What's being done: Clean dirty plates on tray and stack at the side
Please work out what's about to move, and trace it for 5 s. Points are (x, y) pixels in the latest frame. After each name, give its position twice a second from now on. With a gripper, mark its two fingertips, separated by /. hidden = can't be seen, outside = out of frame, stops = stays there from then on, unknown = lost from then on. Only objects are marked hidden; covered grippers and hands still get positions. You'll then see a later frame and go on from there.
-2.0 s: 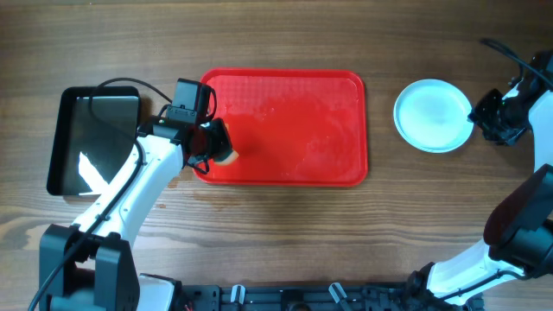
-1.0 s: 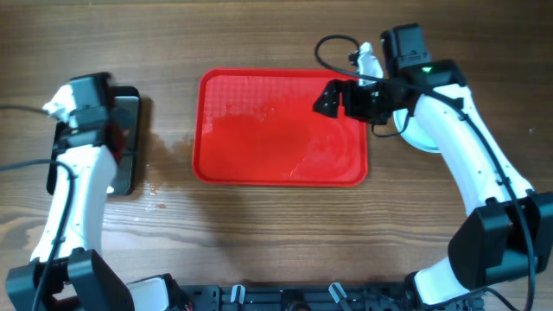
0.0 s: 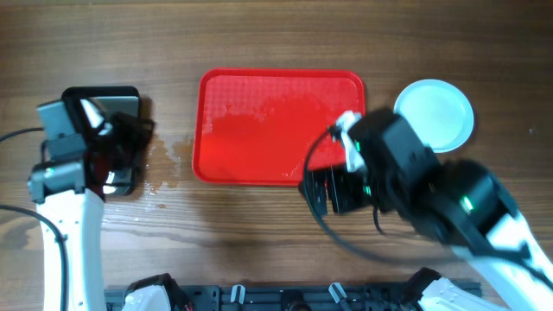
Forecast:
robot's left gripper: (150, 136)/(158, 124) (188, 149)/(217, 124) (188, 149)/(217, 124) (188, 149)/(217, 124) (188, 149)/(217, 124) (188, 149)/(217, 124) (188, 149)/(217, 124) (187, 149)/(217, 124) (179, 161)/(214, 145) (171, 177)/(206, 167) (168, 179)/(204, 173)
robot's right gripper: (301, 188)/(347, 175) (313, 214)/(361, 201) (322, 172)/(369, 168) (361, 169)/(395, 156) (379, 164)/(416, 153) (387, 162)/(433, 155) stops

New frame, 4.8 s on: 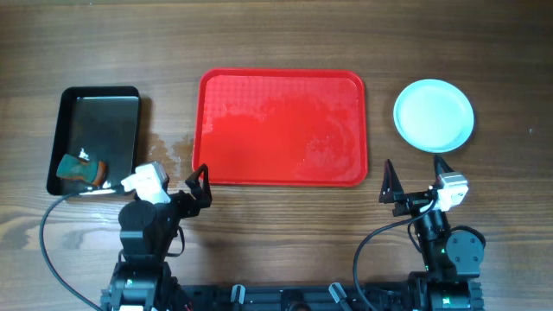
robot's left gripper: (168, 175)/(203, 168) (165, 175)/(201, 170) (153, 168)/(191, 165) (150, 166)/(192, 165) (148, 166)/(191, 166) (148, 166)/(191, 166) (144, 167)/(188, 165) stops

